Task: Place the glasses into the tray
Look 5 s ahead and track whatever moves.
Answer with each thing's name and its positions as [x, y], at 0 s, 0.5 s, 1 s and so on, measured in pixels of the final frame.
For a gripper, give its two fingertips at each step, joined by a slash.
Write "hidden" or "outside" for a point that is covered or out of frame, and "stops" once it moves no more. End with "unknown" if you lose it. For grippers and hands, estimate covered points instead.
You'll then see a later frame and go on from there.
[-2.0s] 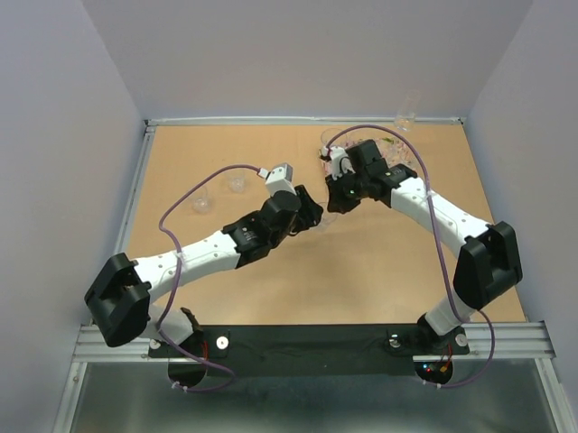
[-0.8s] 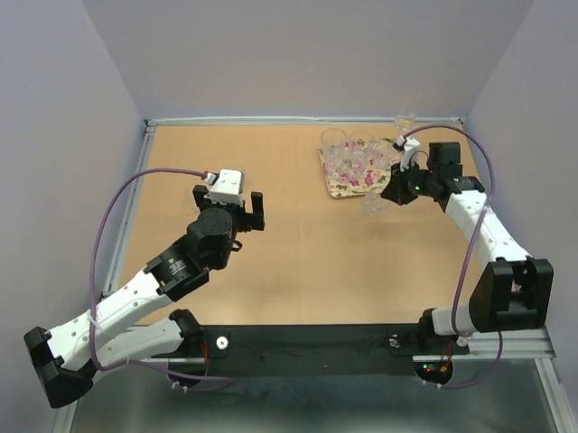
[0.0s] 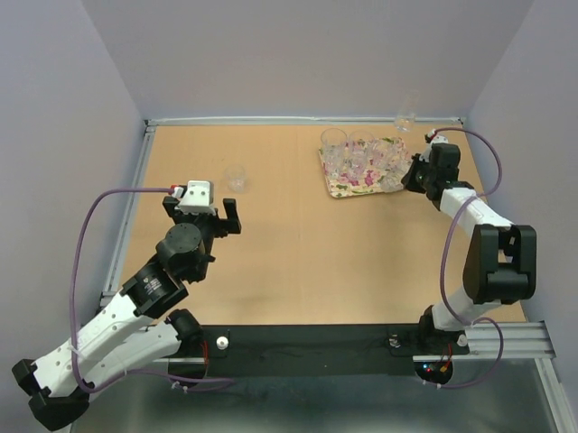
robot's left gripper: [198, 197]/[235, 199] [197, 196]/[234, 198] [197, 196]/[234, 198] [197, 196]/[233, 198] [197, 196]/[233, 198] [197, 196]/[234, 198] [197, 195]/[233, 198] [195, 194]/[232, 196] [191, 188]/[224, 185] [179, 195]/[202, 181] [181, 200]/[194, 187]
robot's right gripper: [404, 180]/[404, 180] [407, 170]/[407, 170] [408, 172]/[409, 172] [408, 173]/[411, 174] [402, 169]/[419, 173] [404, 159]/[431, 163] [389, 171]/[417, 161] [376, 198]/[397, 181] stops

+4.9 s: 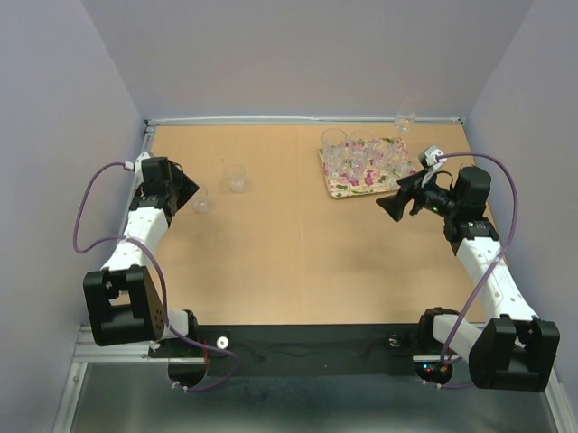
small clear glass: [200, 199] [200, 199] [200, 199] [204, 197] [212, 201] [250, 209] [288, 218] [313, 221] [316, 218] [320, 216] [323, 216]
robot's left gripper: [181, 199]/[194, 186] [181, 205]/[191, 193] [188, 205]/[193, 198] [192, 201]/[192, 201] [200, 206]/[200, 206] [241, 212]/[241, 212] [281, 228]/[281, 228] [302, 219]/[302, 219] [306, 219]/[306, 219] [311, 217]/[311, 217] [309, 219]/[319, 216]
robot's right gripper: [376, 199]/[396, 181] [377, 198]/[398, 180] [378, 198]/[398, 180] [379, 197]/[400, 180] [380, 197]/[401, 180] [377, 211]/[395, 195] [347, 217]/[362, 196] [318, 217]/[336, 198] [317, 219]/[334, 204] [324, 211]/[328, 208] [326, 211]/[328, 209]

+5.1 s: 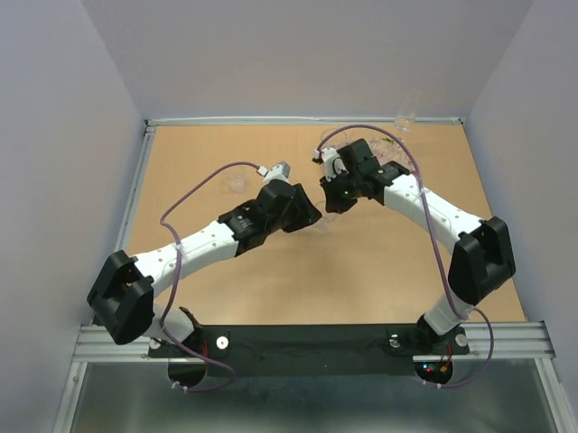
small clear glass: [324, 216] [347, 203] [368, 196] [371, 186] [372, 186] [372, 187] [371, 184] [374, 180] stops
robot's left gripper: [308, 218]/[321, 214] [286, 208]/[310, 206] [230, 190]/[262, 192] [201, 195]/[236, 197] [194, 192]/[230, 193] stops
robot's right gripper: [328, 209]/[329, 209] [352, 196]/[352, 196] [374, 191]/[374, 190] [379, 180]/[379, 179] [378, 182]/[379, 182] [379, 182]/[380, 182] [380, 180]/[380, 180] [382, 178]/[382, 178] [383, 168]/[384, 168] [382, 170]/[384, 170] [379, 171]/[386, 170]

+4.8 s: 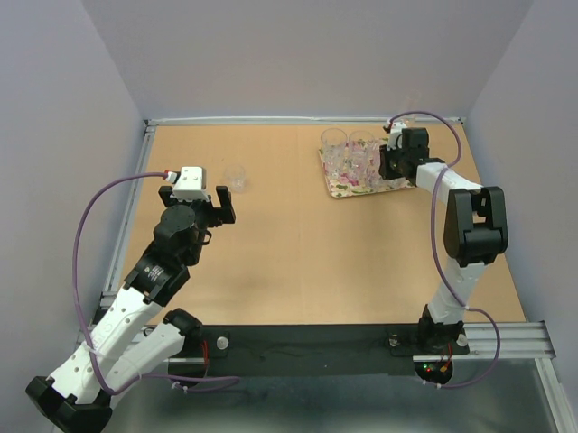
robot's left gripper: [193, 191]/[228, 192] [193, 191]/[228, 192] [193, 192]/[228, 192] [195, 193]/[230, 194] [198, 194]/[233, 195] [202, 193]/[235, 194] [204, 194]/[238, 194] [208, 194]/[241, 193] [216, 193]/[247, 191] [215, 188]/[244, 181] [220, 170]/[243, 159]
robot's right gripper: [380, 172]/[385, 171] [379, 167]/[387, 165] [379, 156]/[391, 152] [375, 180]/[393, 168] [369, 200]/[391, 182] stops

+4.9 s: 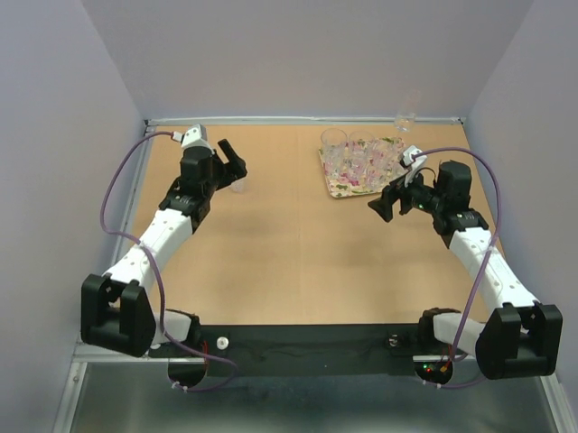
small clear glass: [236, 179] [236, 179] [236, 179] [238, 179] [246, 176] [271, 185] [300, 190] [321, 187] [336, 182] stops
robot's left gripper: [218, 172]/[243, 161] [221, 175]/[240, 164] [222, 181]/[233, 174] [227, 180]/[229, 178] [232, 177]/[232, 177] [259, 185]/[259, 185] [289, 189]/[289, 189] [318, 183]/[318, 183] [329, 177]/[329, 177] [329, 178]/[329, 178] [321, 180]/[338, 179]
robot's right gripper: [368, 202]/[389, 183] [369, 201]/[389, 183] [369, 201]/[390, 183] [371, 200]/[392, 181] [372, 200]/[393, 181] [375, 198]/[397, 180] stops

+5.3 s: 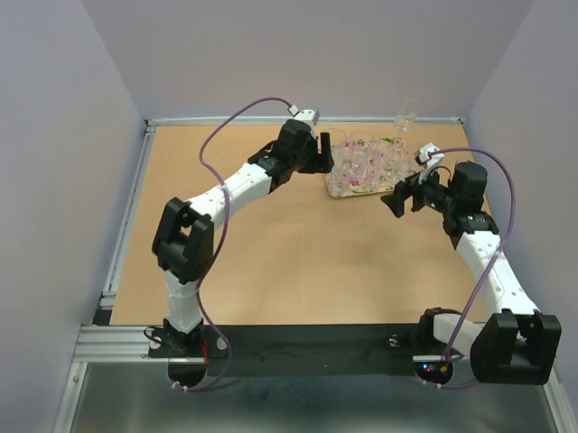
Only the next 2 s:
robot's left gripper: [312, 162]/[334, 163] [239, 160]/[273, 164] [189, 187]/[226, 186] [182, 188]/[219, 186] [182, 188]/[219, 186]
robot's right gripper: [381, 196]/[404, 179] [397, 190]/[424, 176] [417, 178]/[449, 175] [452, 180]/[485, 192] [470, 180]/[502, 198]

